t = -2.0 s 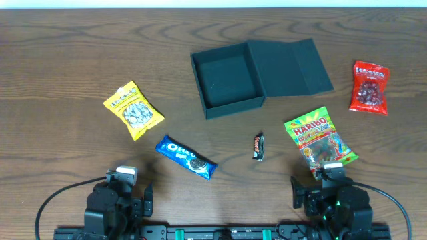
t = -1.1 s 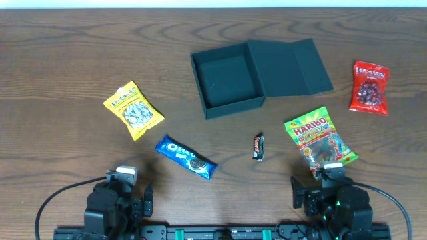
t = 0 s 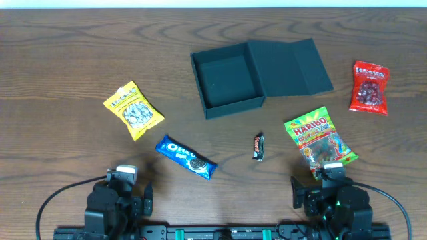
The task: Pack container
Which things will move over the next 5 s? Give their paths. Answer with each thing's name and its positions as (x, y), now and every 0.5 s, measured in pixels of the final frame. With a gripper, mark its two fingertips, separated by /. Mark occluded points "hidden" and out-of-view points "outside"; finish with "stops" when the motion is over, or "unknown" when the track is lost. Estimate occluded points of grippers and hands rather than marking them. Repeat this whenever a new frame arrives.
robot's left gripper: (116, 178)/(149, 183) (125, 165)/(157, 173) (126, 161)/(159, 167) (136, 112)/(170, 115) (148, 112)/(178, 105) (134, 88)/(166, 72) (139, 96)/(174, 88) (163, 89)/(199, 93) (163, 88)/(198, 93) (173, 91)/(207, 97) (171, 83)/(205, 89)
robot's right gripper: (293, 179)/(327, 174) (293, 179)/(327, 174) (293, 179)/(327, 174) (293, 179)/(326, 174) (293, 179)/(326, 174) (293, 179)/(326, 174) (293, 179)/(326, 174) (293, 179)/(326, 174) (296, 163)/(331, 159) (296, 157)/(330, 155) (291, 145)/(324, 145)

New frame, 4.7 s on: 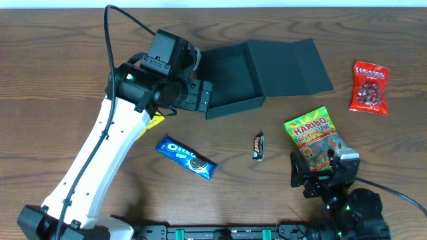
dark green box with hinged lid: (259, 75) (259, 75) (259, 75) (259, 75) (259, 75) (259, 75) (259, 76) (256, 76) (252, 74) (250, 72) (247, 71)
robot's left gripper: (175, 91)/(209, 98) (165, 68)/(200, 72) (170, 42)/(201, 43) (176, 27)/(205, 27) (172, 34)/(199, 34) (167, 41)/(194, 42) (166, 45)/(194, 47) (160, 59)/(188, 61) (153, 72)/(182, 72) (158, 79)/(187, 78) (161, 93)/(191, 93)
robot's right gripper: (293, 154)/(326, 151) (288, 129)/(322, 131) (279, 114)/(311, 118) (279, 110)/(310, 115) (279, 106)/(310, 112) (282, 106)/(312, 112) (281, 103)/(311, 108) (278, 104)/(307, 109) (277, 92)/(306, 98) (277, 86)/(306, 92) (279, 81)/(308, 88)

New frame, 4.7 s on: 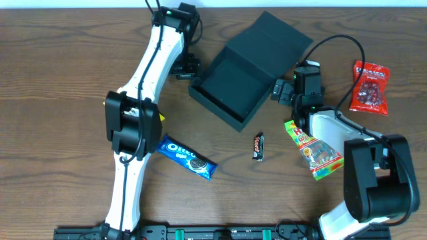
robot's left gripper: (160, 82)/(190, 82) (163, 96)/(194, 97) (172, 95)/(203, 96) (144, 74)/(174, 73) (155, 87)/(184, 89) (165, 100)/(194, 102) (172, 107)/(201, 109) (174, 110)/(203, 111) (165, 92)/(198, 93) (136, 88)/(173, 87) (122, 122)/(159, 116)
robot's right gripper: (279, 83)/(308, 90) (279, 80)/(308, 86) (279, 79)/(308, 86) (279, 79)/(308, 86) (279, 80)/(307, 86) (279, 77)/(308, 83) (280, 76)/(309, 82) (280, 75)/(309, 82) (289, 64)/(320, 72) (319, 101)/(357, 111) (319, 142)/(358, 150)

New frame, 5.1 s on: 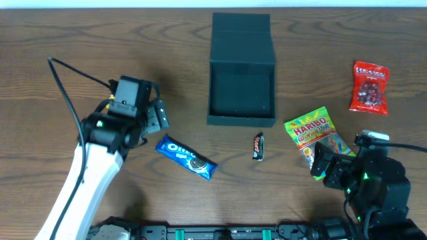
yellow candy bag: (134, 111) (134, 111) (134, 111) (134, 111) (135, 111) (135, 112) (135, 108) (138, 108) (169, 95) (213, 80) (227, 81)
robot's left gripper: (123, 121)/(157, 112) (130, 128)/(151, 106) (128, 125)/(146, 102) (124, 127)/(142, 104) (125, 132)/(144, 109) (129, 129)/(141, 114) (134, 120)/(136, 118) (137, 120)/(137, 120) (152, 105)/(153, 105) (206, 87)/(207, 87) (219, 90)/(220, 90)

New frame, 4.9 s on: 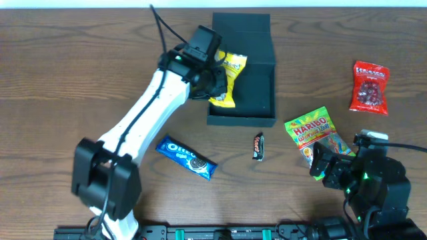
yellow candy bag: (227, 79) (230, 87) (229, 93) stops
robot's left gripper: (217, 88)/(218, 88) (222, 96)/(223, 95) (220, 100)/(225, 99) (219, 100)/(228, 98) (200, 82)/(229, 79) (135, 95)/(174, 95) (107, 115)/(147, 111) (106, 116)/(146, 111) (109, 128)/(148, 125) stops
robot's right gripper: (316, 144)/(355, 151) (316, 144)/(355, 151) (316, 144)/(355, 151) (316, 144)/(355, 151) (316, 144)/(355, 151) (316, 141)/(354, 148) (321, 126)/(358, 140) (360, 101)/(392, 120) (374, 86)/(404, 102) (370, 86)/(398, 98) (362, 88)/(390, 99)

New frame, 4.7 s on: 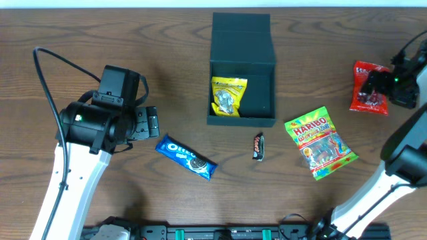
red candy bag: (370, 88) (369, 88) (369, 88) (368, 87) (368, 87) (368, 86) (375, 79) (364, 65) (318, 55) (272, 68) (261, 78)
robot's right gripper: (362, 90)/(391, 101) (363, 85)/(392, 95) (355, 81)/(384, 89) (351, 87)/(379, 95) (355, 89)/(376, 94) (359, 89)/(373, 93) (365, 87)/(371, 89) (370, 61)/(376, 63) (306, 61)/(311, 62) (263, 75)/(268, 75) (260, 84)/(265, 84)

